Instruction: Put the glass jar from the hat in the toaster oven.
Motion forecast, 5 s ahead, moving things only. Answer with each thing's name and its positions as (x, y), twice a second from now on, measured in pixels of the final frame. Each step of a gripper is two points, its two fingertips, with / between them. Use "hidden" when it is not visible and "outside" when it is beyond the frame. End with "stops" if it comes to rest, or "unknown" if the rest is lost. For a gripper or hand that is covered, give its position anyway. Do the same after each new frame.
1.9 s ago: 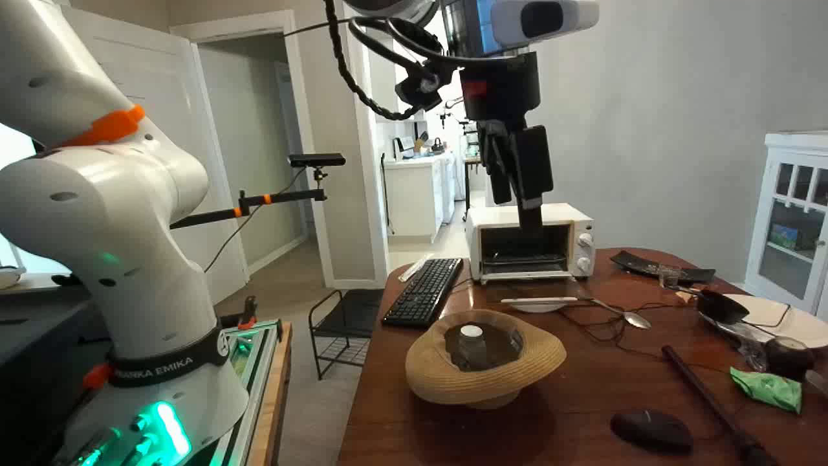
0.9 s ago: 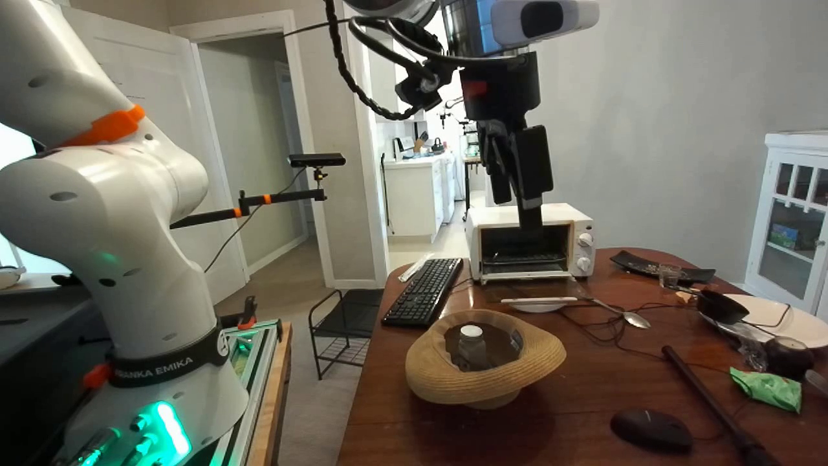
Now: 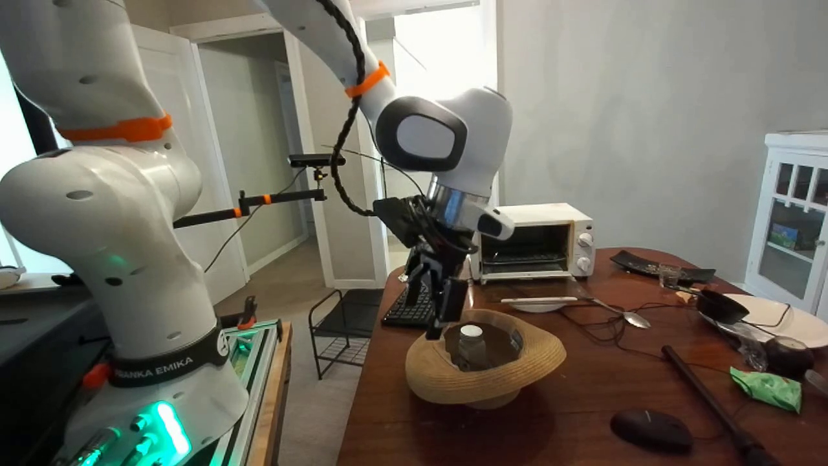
small glass jar with white lid: (472, 347) (472, 347) (472, 347) (472, 347) (472, 342) (472, 319) (472, 297) (473, 275) (474, 253) (483, 248) (500, 250)
gripper: (432, 338)/(409, 308) (453, 345)/(423, 322) (482, 349)/(448, 331) (485, 358)/(453, 339) (476, 363)/(460, 352) (474, 353)/(458, 343) (479, 279)/(462, 275) (469, 245)/(454, 238) (469, 246)/(454, 239) (489, 257)/(474, 250) (504, 255)/(490, 247)

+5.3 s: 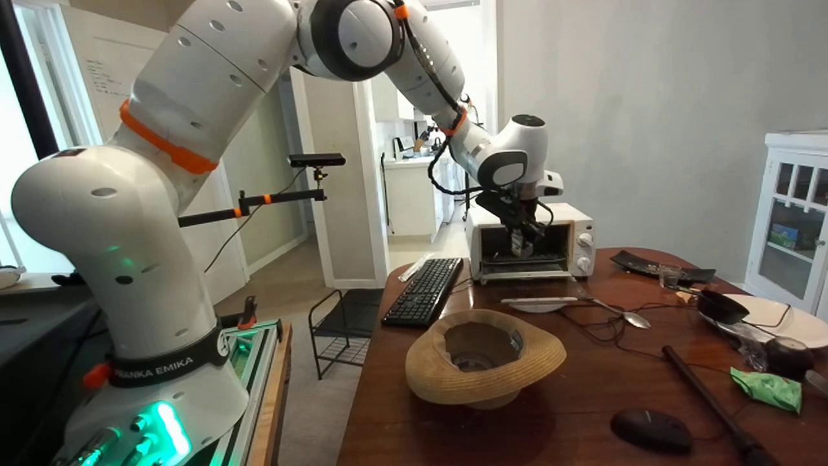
small glass jar with white lid: (521, 242) (530, 242) (537, 248) (538, 254) (536, 258) hidden hidden hidden hidden hidden hidden
gripper: (524, 248)/(511, 240) (532, 247)/(520, 239) (540, 252)/(528, 242) (537, 255)/(527, 243) (526, 256)/(517, 243) (518, 255)/(510, 242) (519, 251)/(511, 239) (521, 251)/(513, 239) (529, 259)/(522, 246) stops

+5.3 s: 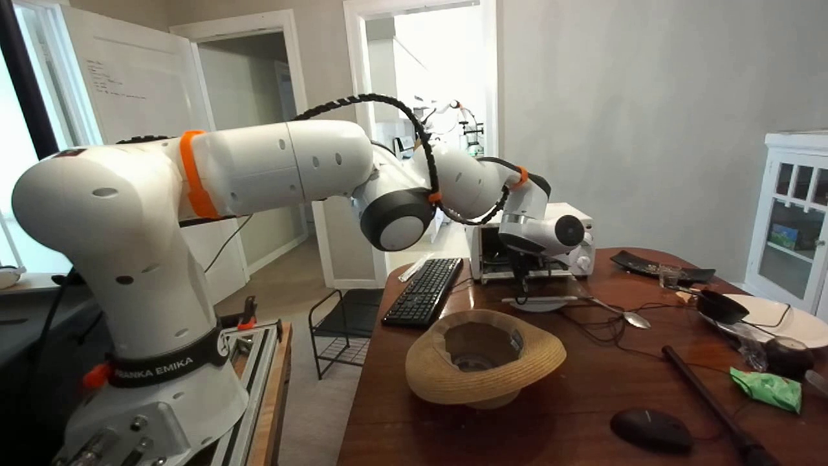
gripper: (526, 256)/(522, 243) (526, 255)/(523, 241) (529, 252)/(530, 237) (540, 249)/(544, 235) stops

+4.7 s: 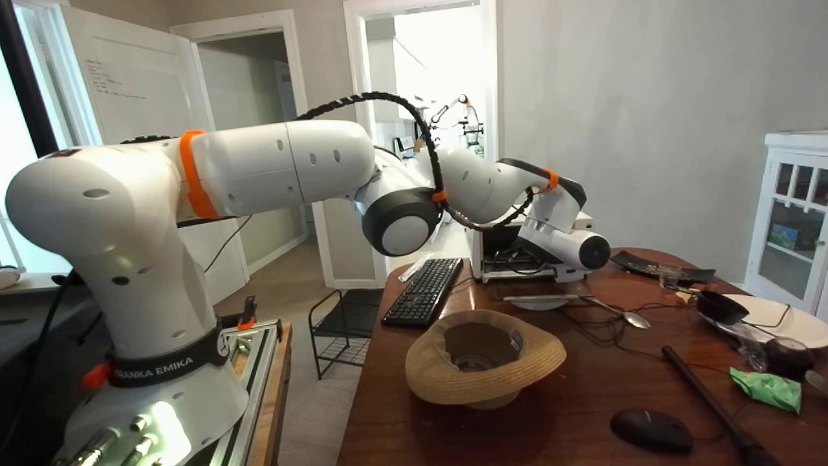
gripper: (534, 248)/(542, 236) (531, 250)/(541, 240) (519, 249)/(530, 240) (512, 249)/(523, 241) (510, 243)/(523, 236) (514, 240)/(526, 234) (513, 243)/(526, 236) (516, 246)/(529, 240) (510, 243)/(523, 238) stops

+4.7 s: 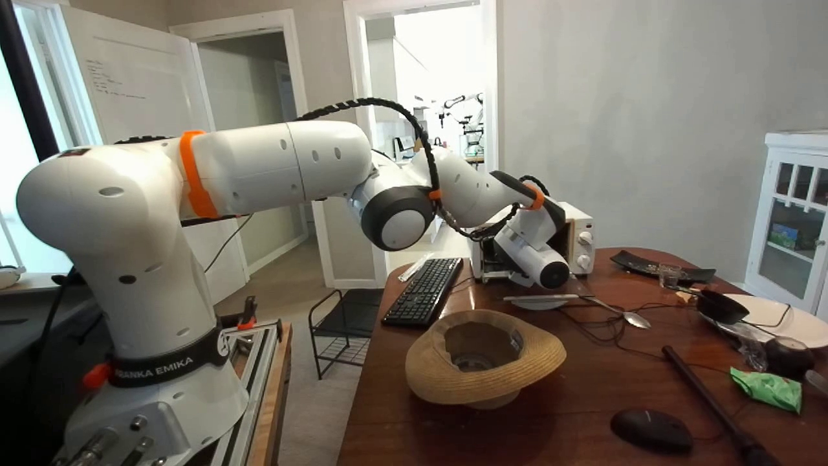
gripper: (507, 241)/(520, 236) (505, 244)/(518, 239) (505, 243)/(520, 239) (502, 244)/(528, 237) (510, 245)/(536, 237) (521, 252)/(549, 243) (534, 252)/(562, 243) (541, 251)/(570, 239) (526, 247)/(551, 228) (521, 255)/(538, 232) (534, 265)/(540, 242)

